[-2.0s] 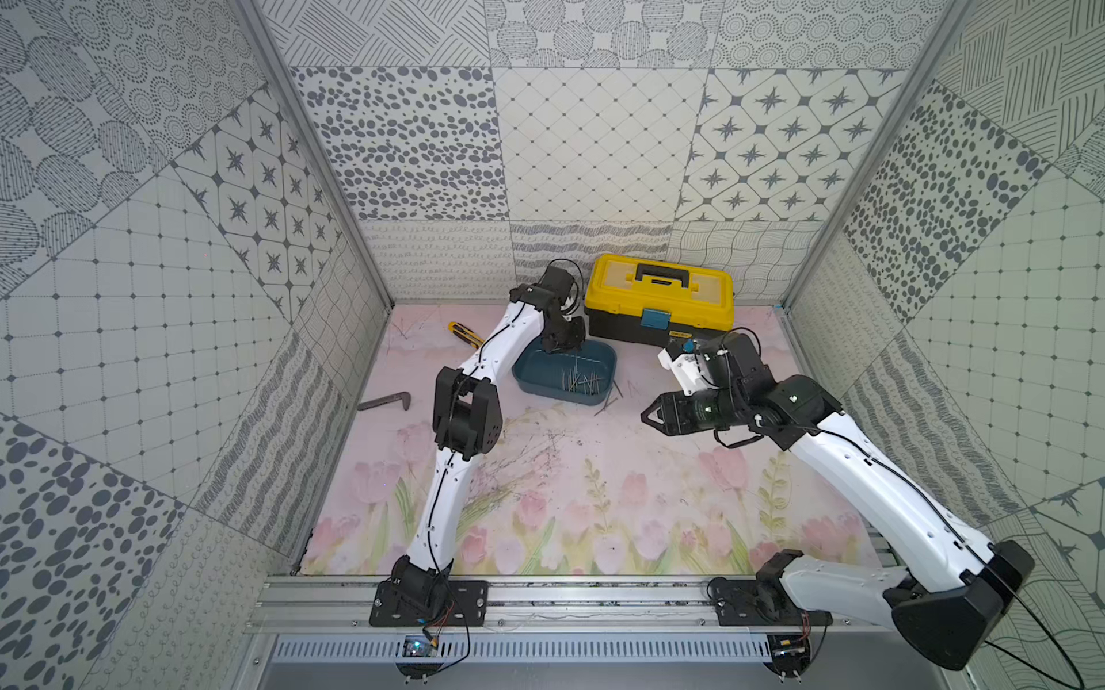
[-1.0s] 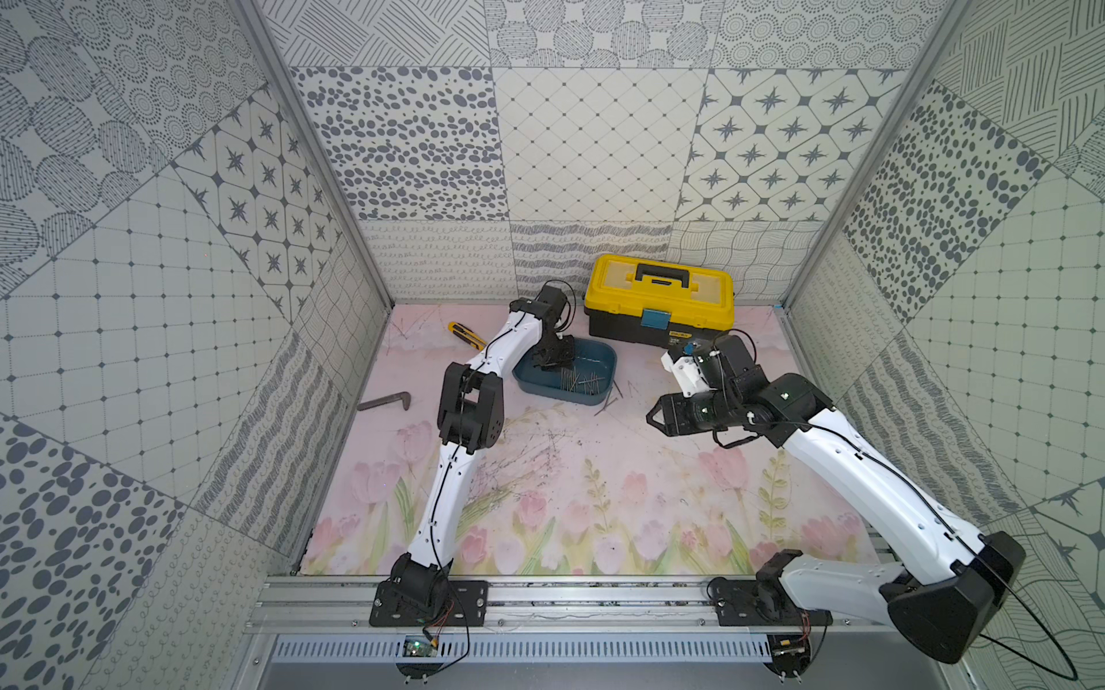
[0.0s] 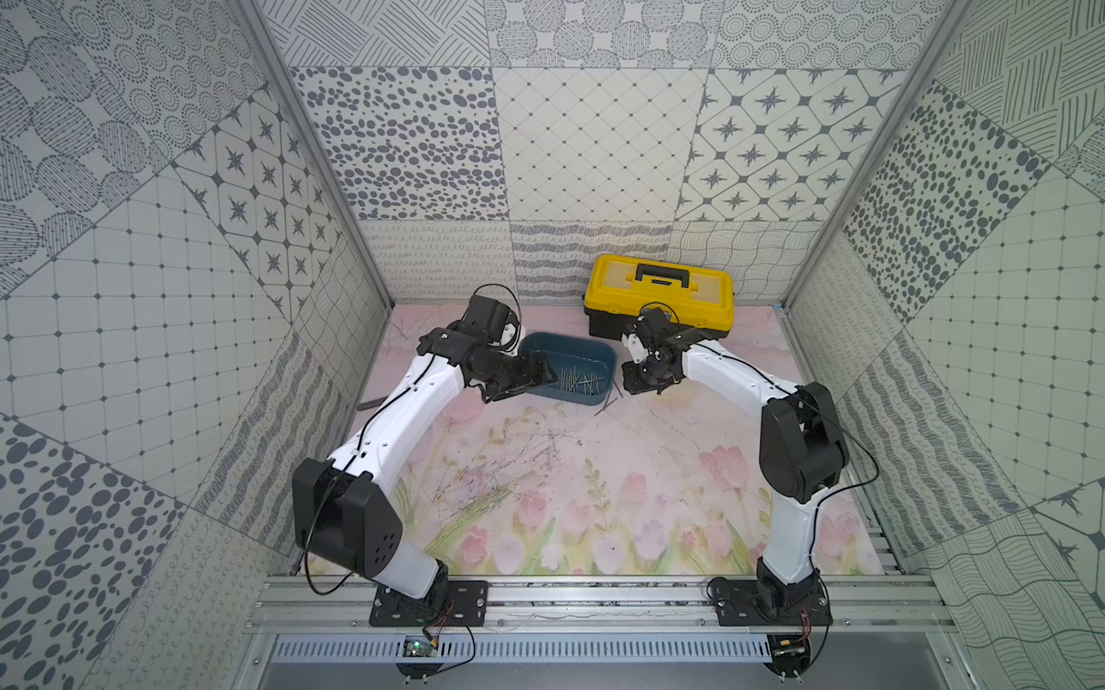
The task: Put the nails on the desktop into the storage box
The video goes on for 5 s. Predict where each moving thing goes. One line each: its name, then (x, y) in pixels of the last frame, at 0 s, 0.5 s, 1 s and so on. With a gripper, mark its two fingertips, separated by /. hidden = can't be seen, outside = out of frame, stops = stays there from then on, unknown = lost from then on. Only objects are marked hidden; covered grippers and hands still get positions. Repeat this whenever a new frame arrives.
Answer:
steel nail: (618, 390) (618, 390) (618, 390) hidden (632, 408) (635, 403) (627, 416) (619, 445) (616, 460) (613, 461) (607, 449)
robot's left gripper: (525, 386)/(556, 377) (512, 405)/(549, 395) (508, 409)/(544, 397) (505, 411)/(542, 398) (517, 418)/(549, 400) (559, 412)/(583, 391) (613, 393)/(632, 375) (589, 403)/(615, 394) (529, 443)/(562, 434) (502, 457)/(536, 446) (503, 461)/(537, 449)
robot's right gripper: (624, 386)/(637, 384) (619, 383)/(631, 380) (616, 393)/(627, 389) (617, 391)/(619, 391) (639, 408)/(640, 408) (634, 393)/(635, 393) (628, 390)/(630, 390) (641, 418)/(651, 421) (614, 464)/(629, 459) (607, 443)/(610, 442) (610, 441)/(612, 440)

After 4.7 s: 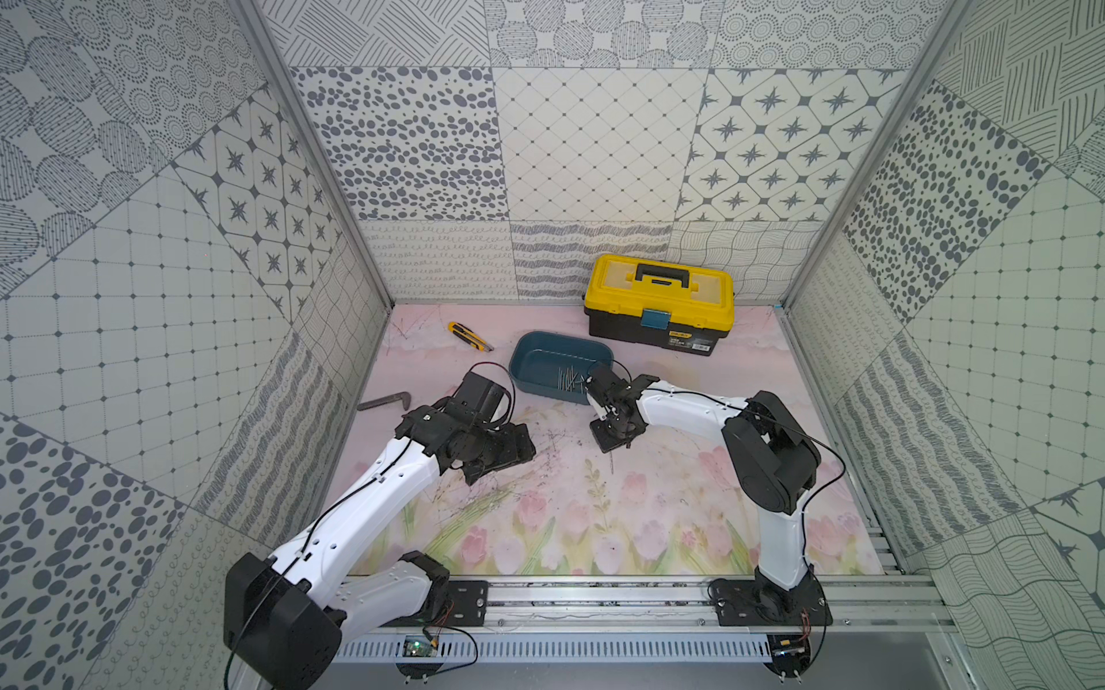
steel nail: (611, 461) (604, 441) (600, 425) hidden hidden hidden hidden hidden (575, 381) stops
robot's left gripper: (499, 459)/(534, 448) (520, 455)/(554, 447) (555, 407)/(589, 424) (599, 404)/(620, 413) (614, 413)/(622, 415) (616, 408)/(617, 408) (595, 373)/(596, 373) (571, 368)/(575, 368) (553, 367)/(571, 367) (522, 410)/(544, 409) (509, 427)/(532, 426)
robot's right gripper: (608, 441)/(610, 441) (607, 420)/(609, 420) (600, 411)/(602, 412) (608, 389)/(609, 390) (610, 378)/(612, 379) (609, 378)/(615, 378) (617, 360)/(643, 360) (630, 377)/(670, 376) (640, 387)/(673, 392) (606, 414)/(632, 417) (602, 410)/(627, 411)

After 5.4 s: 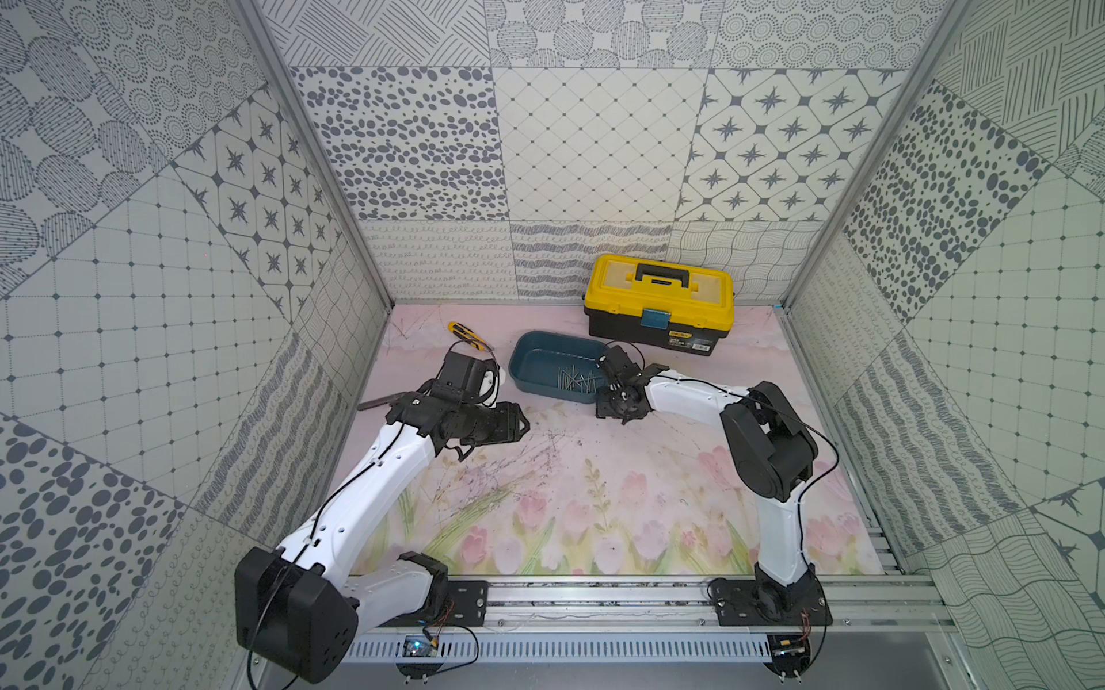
steel nail: hidden hidden (622, 426) (628, 425) (632, 405) (633, 389) (636, 384) (647, 385) (659, 387) (670, 391) (675, 399)
robot's left gripper: (504, 426)/(528, 424) (506, 427)/(528, 425) (510, 430)/(535, 426) (531, 430)/(559, 414) (592, 424)/(614, 410) (634, 411)/(651, 402) (650, 404)/(650, 404) (631, 400)/(631, 400) (601, 379)/(601, 379) (579, 363)/(579, 363) (579, 366)/(580, 366)
robot's right gripper: (600, 407)/(624, 408) (608, 403)/(617, 403) (622, 413)/(624, 413) (631, 404)/(633, 404) (632, 388)/(633, 389) (634, 380)/(635, 381) (637, 378)/(638, 379) (646, 374)/(647, 375) (655, 388)/(656, 389) (669, 397)/(670, 397) (677, 413)/(678, 414)

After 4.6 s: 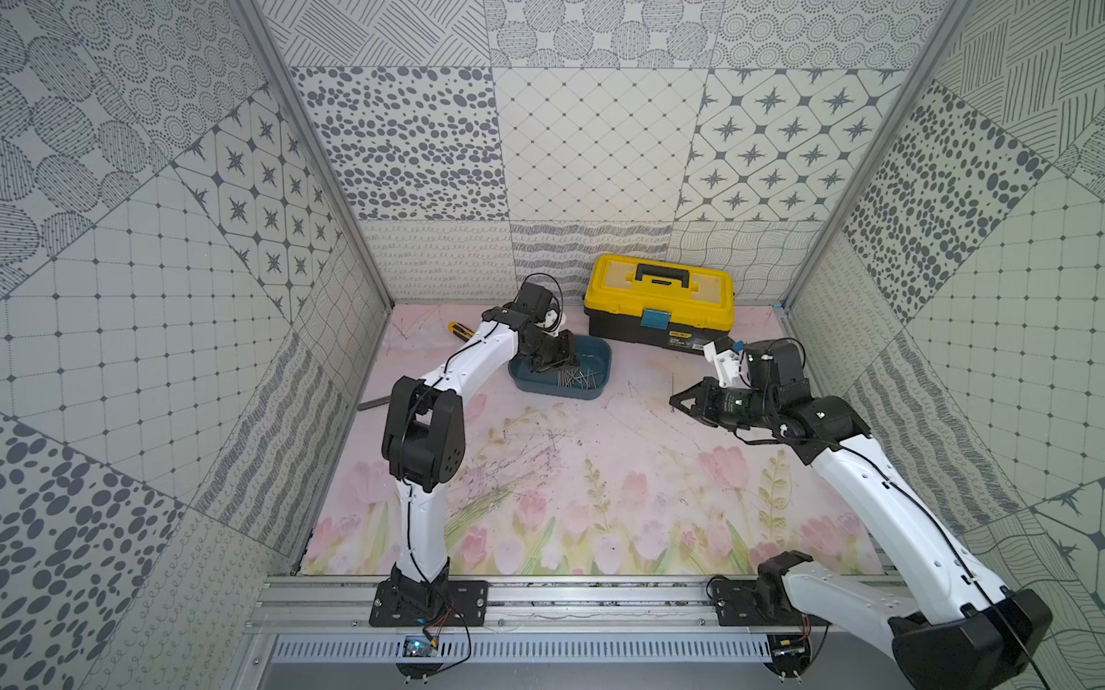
steel nail: (672, 393) (676, 401) (678, 405) (671, 402) (659, 391) (643, 390) (631, 395) (626, 396) (621, 388) (599, 361) (580, 359)
robot's left gripper: (578, 362)/(578, 362) (579, 369)/(579, 369) (574, 376)/(582, 373) (571, 364)/(585, 355) (603, 373)/(618, 361) (622, 386)/(635, 375) (631, 388)/(640, 381) (634, 382)/(637, 381) (628, 378)/(628, 378) (606, 345)/(606, 345) (580, 343)/(580, 343)
robot's right gripper: (670, 401)/(672, 402) (678, 415)/(679, 415) (677, 418)/(678, 419) (672, 418)/(673, 418) (661, 403)/(662, 404) (644, 387)/(645, 388) (631, 395)/(632, 395) (625, 398)/(626, 398) (621, 389)/(635, 396) (638, 371)/(661, 384) (650, 380)/(677, 391)

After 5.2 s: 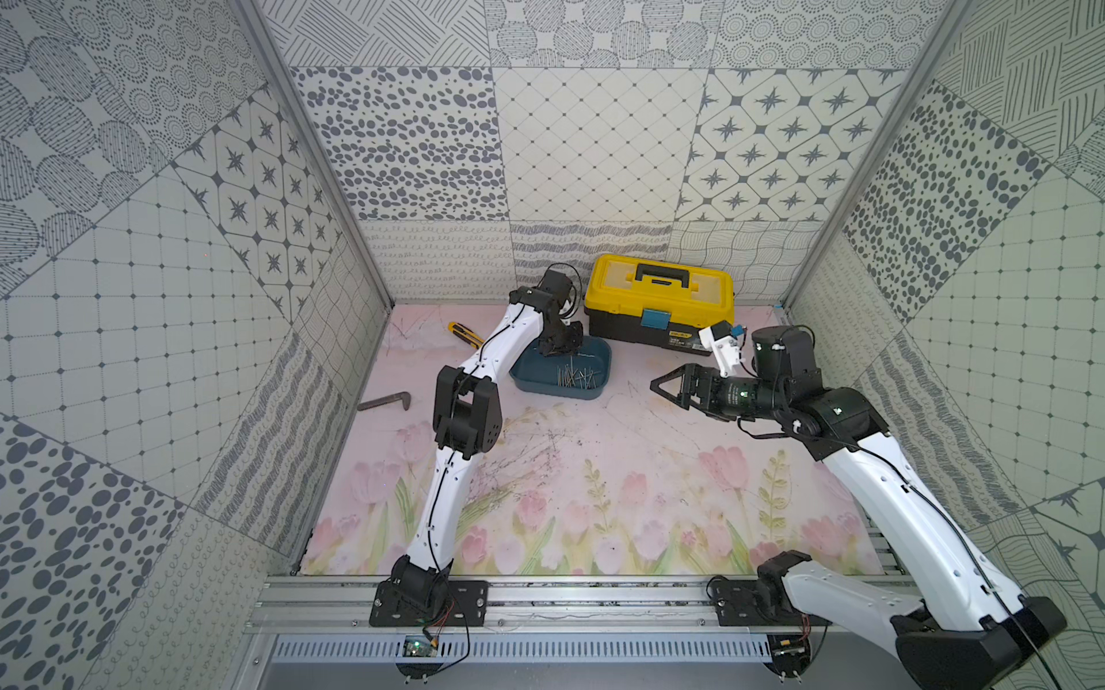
robot's left gripper: (576, 351)/(576, 351) (573, 361)/(573, 361) (570, 360)/(578, 359) (554, 350)/(591, 345) (502, 390)/(543, 386) (444, 446)/(490, 441) (435, 428)/(481, 425) (429, 419)/(472, 413) (441, 413)/(481, 410) (449, 408)/(487, 406) (449, 402)/(488, 400)
robot's right gripper: (652, 385)/(680, 396) (656, 393)/(685, 406) (661, 399)/(690, 413) (658, 398)/(689, 408) (660, 387)/(694, 382) (677, 409)/(714, 401) (714, 396)/(753, 397) (711, 388)/(749, 388) stops

